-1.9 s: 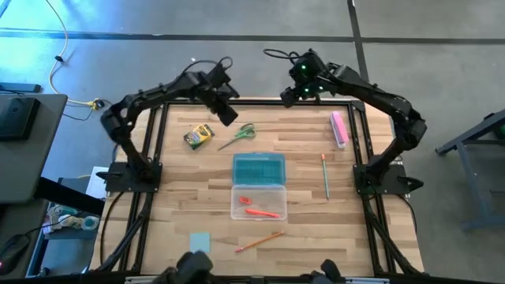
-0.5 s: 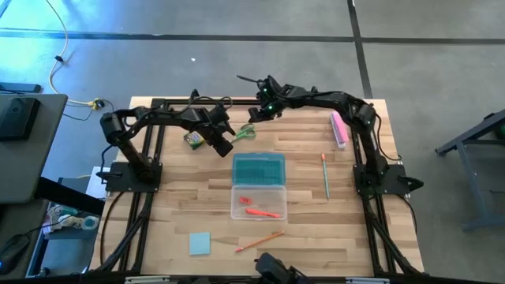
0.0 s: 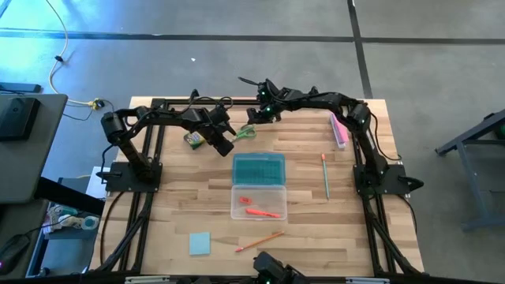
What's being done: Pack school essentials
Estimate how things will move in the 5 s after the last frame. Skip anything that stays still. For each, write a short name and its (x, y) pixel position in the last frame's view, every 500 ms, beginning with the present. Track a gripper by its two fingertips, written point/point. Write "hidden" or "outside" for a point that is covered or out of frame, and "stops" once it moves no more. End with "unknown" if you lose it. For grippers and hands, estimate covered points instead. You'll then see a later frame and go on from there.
green-handled scissors: (239, 136) (239, 136) (240, 136) (240, 136) (241, 136) (243, 135) (244, 135) (244, 133) (245, 131) (251, 126) (258, 120)
robot's left gripper: (224, 146)/(224, 146) (226, 145)/(226, 145) (225, 143)/(225, 143) (224, 145)/(224, 145) (227, 143)/(227, 143) (230, 144)/(230, 144) (231, 145)/(231, 145) (231, 145)/(231, 145) (231, 143)/(232, 144) (233, 134)/(236, 137) (236, 120)/(239, 122)
robot's right gripper: (248, 123)/(255, 124) (248, 124)/(255, 125) (248, 124)/(255, 125) (248, 126)/(255, 126) (249, 127)/(256, 128) (252, 127)/(256, 128) (252, 124)/(255, 125) (253, 123)/(254, 124) (253, 121)/(253, 121) (256, 114)/(257, 114) (263, 104)/(263, 104)

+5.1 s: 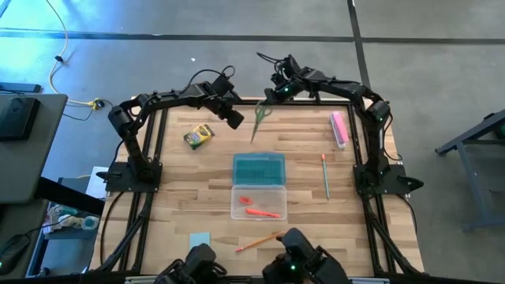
green-handled scissors: (260, 119) (263, 135) (266, 151) (268, 167) (269, 180) (270, 193) (265, 199) (256, 202) stops
robot's left gripper: (237, 119)/(240, 121) (235, 116)/(237, 118) (234, 115)/(236, 117) (223, 120)/(224, 122) (215, 124)/(216, 125) (220, 133)/(220, 134) (221, 138)/(222, 138) (220, 135)/(221, 136) stops
robot's right gripper: (263, 104)/(264, 104) (265, 100)/(266, 100) (270, 110)/(270, 110) (263, 155)/(263, 155) (262, 181)/(262, 181) (265, 187)/(265, 187) (265, 188)/(262, 185) (257, 193)/(253, 187) (256, 185)/(255, 178) (279, 173)/(281, 166) (301, 158)/(307, 154)

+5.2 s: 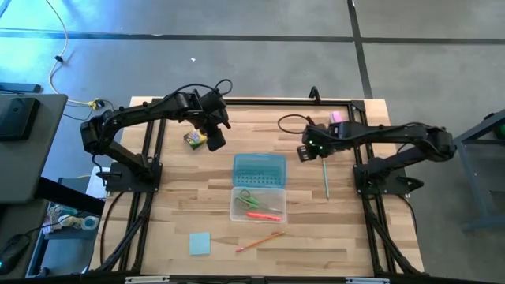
teal pencil with orange cap: (325, 177) (325, 177) (325, 177) (324, 177) (314, 178) (289, 178) (270, 190) (262, 201) stops
robot's left gripper: (219, 132)/(221, 137) (220, 131)/(222, 136) (222, 130)/(224, 135) (222, 130)/(224, 135) (221, 131)/(223, 136) (217, 129)/(218, 134) (216, 128)/(217, 134) (216, 128)/(217, 134) (216, 129)/(217, 134) (220, 149)/(222, 157) (227, 192)/(227, 202)
robot's right gripper: (307, 154)/(315, 152) (317, 154)/(324, 154) (320, 156)/(327, 157) (323, 159)/(324, 159) (311, 156)/(311, 156) (264, 146)/(265, 146) (242, 179)/(242, 179) (244, 189)/(245, 187) (245, 195)/(247, 190) (269, 167)/(272, 162) (291, 149)/(295, 144)

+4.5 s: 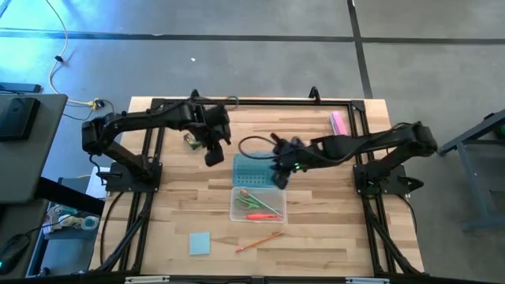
orange pencil: (260, 242) (260, 242) (260, 242) (260, 242) (260, 242) (259, 242) (259, 242) (259, 238) (258, 219) (258, 204) (260, 204)
robot's left gripper: (220, 149)/(222, 157) (227, 192)/(227, 202) (229, 220)/(229, 231) (235, 234)/(237, 244) (242, 243)/(243, 254) (238, 241)/(240, 251) (237, 239)/(237, 241) (237, 238)/(237, 239) (237, 208)/(237, 209) (238, 205)/(238, 206) (239, 202)/(240, 206)
robot's right gripper: (269, 167)/(272, 162) (291, 149)/(295, 144) (293, 147)/(297, 142) (295, 147)/(299, 143) (297, 148)/(300, 143) stops

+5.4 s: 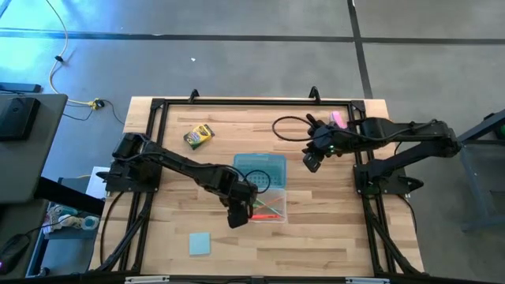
robot's left gripper: (238, 206)/(240, 213) (225, 226)/(226, 233) (201, 242)/(203, 252) (192, 244)/(193, 259) (197, 237)/(198, 253) (203, 231)/(205, 246) (205, 234)/(204, 254) (200, 236)/(196, 260) (201, 233)/(199, 256) (204, 232)/(203, 255) (204, 235)/(204, 252)
robot's right gripper: (303, 151)/(306, 146) (311, 146)/(315, 141) stops

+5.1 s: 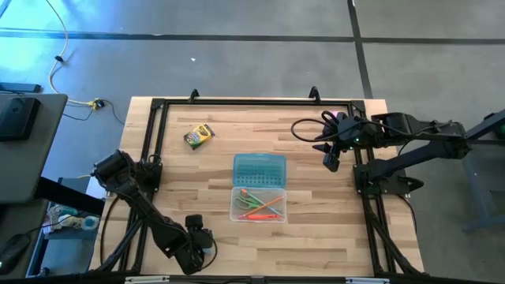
light blue sticky note pad: (203, 242) hidden hidden (252, 204) stops
robot's left gripper: (205, 236)/(205, 252) (233, 228)/(230, 244) (255, 200)/(253, 216) (255, 192)/(254, 213) (254, 185)/(255, 206) (237, 156)/(244, 174) (215, 139)/(226, 155) (195, 125)/(206, 139) (191, 125)/(201, 139) (193, 126)/(202, 140) (195, 133)/(204, 146)

